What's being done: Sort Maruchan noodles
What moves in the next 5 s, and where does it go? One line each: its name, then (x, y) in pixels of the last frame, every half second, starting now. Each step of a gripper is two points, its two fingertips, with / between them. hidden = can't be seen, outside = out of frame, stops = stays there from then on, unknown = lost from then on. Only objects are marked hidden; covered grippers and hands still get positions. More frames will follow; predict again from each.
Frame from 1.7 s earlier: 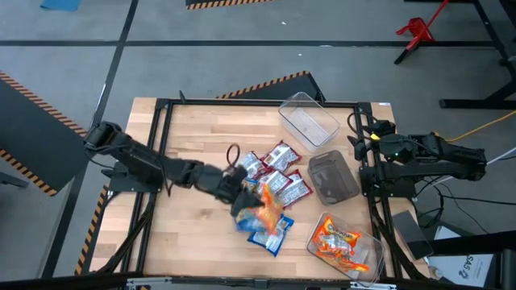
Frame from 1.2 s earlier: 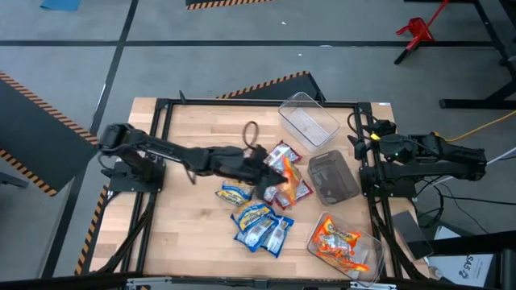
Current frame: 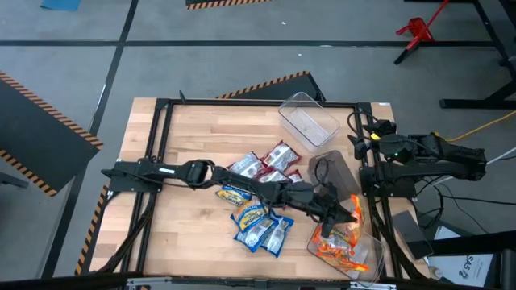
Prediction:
orange noodle packet: (354, 219) (352, 225) (345, 231) (339, 236) stops
robot's left gripper: (356, 220)/(356, 220) (355, 228)/(355, 230) (352, 231)/(352, 236) (348, 239)/(347, 244) (337, 233)/(337, 239) (331, 237)/(330, 243) (281, 204)/(279, 210) (236, 191)/(237, 198) (225, 175)/(227, 180) (215, 159)/(219, 162) (222, 161)/(226, 166)

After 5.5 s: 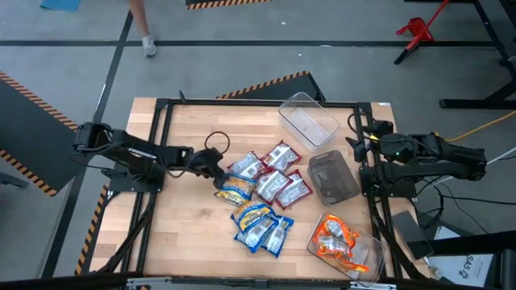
blue and yellow noodle packet: (235, 191) (237, 194) (239, 200) (246, 194) (264, 161) (282, 127) (300, 96) (302, 97) (299, 101) (297, 103) (296, 105)
robot's left gripper: (224, 172)/(229, 178) (228, 182)/(233, 188) (233, 194)/(236, 197) (241, 192)/(241, 192) (258, 175)/(258, 175) (277, 125)/(277, 125) (295, 97)/(295, 97) (298, 95)/(298, 95) (296, 98)/(296, 99) (299, 98)/(302, 100) (266, 127)/(267, 131)

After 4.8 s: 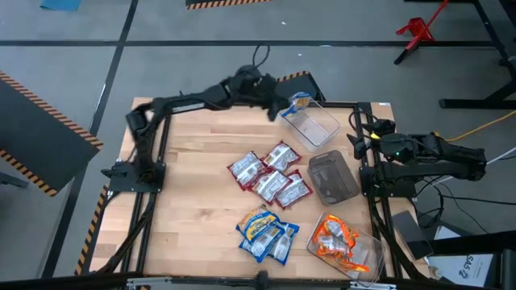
blue and yellow noodle packet: (257, 223) (257, 223) (257, 223) (257, 223) (257, 223) (257, 222) (258, 217) (259, 215) (264, 212) (279, 159) (296, 92)
robot's left gripper: (290, 103)/(291, 106) (258, 162)/(259, 167) (253, 216)/(253, 223) (249, 233)/(247, 244) (251, 228)/(249, 243) (254, 225)/(252, 240) (255, 208)/(256, 222) (255, 210)/(256, 214) (260, 214)/(260, 214) (281, 161)/(281, 161) (291, 89)/(291, 89)

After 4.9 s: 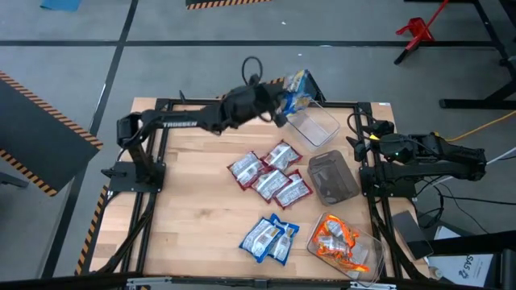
blue and yellow noodle packet: (295, 89) (301, 103) (302, 105) (315, 117) (313, 129) stops
blue and white noodle packet: (261, 239) (261, 239) (261, 239) (261, 239) (261, 239) (261, 239) (261, 239) (261, 239) (262, 238) (264, 236) (261, 217)
robot's left gripper: (290, 92)/(290, 92) (296, 103)/(296, 103) (299, 103)/(299, 103) (312, 115)/(312, 115) (310, 120)/(310, 121) (309, 124)/(310, 128) (274, 191)/(272, 198) (256, 247)/(254, 257) (256, 249)/(253, 262) (264, 242)/(263, 258) (262, 227)/(262, 241)

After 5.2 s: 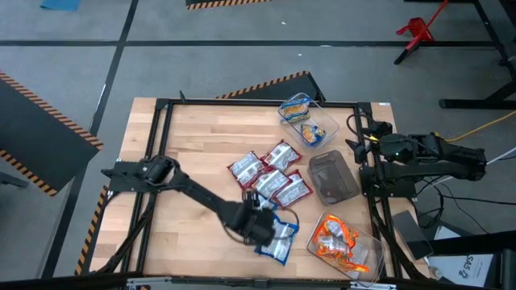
blue and white noodle packet: (260, 209) (257, 209) (256, 209) (257, 206) (258, 211) (262, 215) (284, 187) (308, 130) (316, 104) (313, 116) (310, 119)
robot's left gripper: (258, 207)/(259, 221) (251, 214)/(250, 229) (246, 216)/(244, 229) (247, 212)/(247, 224) (247, 221)/(247, 224) (255, 222)/(255, 222) (274, 182)/(274, 183) (303, 117)/(303, 117) (313, 105)/(313, 105) (309, 115)/(310, 115) (306, 111)/(311, 112)

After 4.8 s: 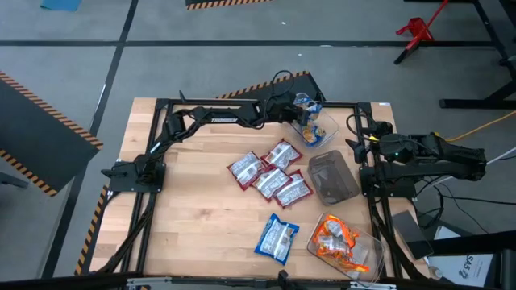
robot's left gripper: (307, 112)/(311, 113) (306, 112)/(309, 112) (305, 106)/(308, 106) (303, 82)/(304, 83) (298, 75)/(299, 77) (296, 81)/(297, 83) (293, 87)/(293, 89) (292, 90)/(291, 93) stops
robot's right gripper: (346, 140)/(358, 130) (345, 141)/(358, 130) (330, 135)/(342, 121) (314, 125)/(330, 116) (289, 124)/(301, 114) (288, 125)/(299, 113) (303, 126)/(311, 109) (300, 134)/(301, 116) (303, 126)/(304, 110) (302, 124)/(303, 113) (306, 119)/(306, 118)

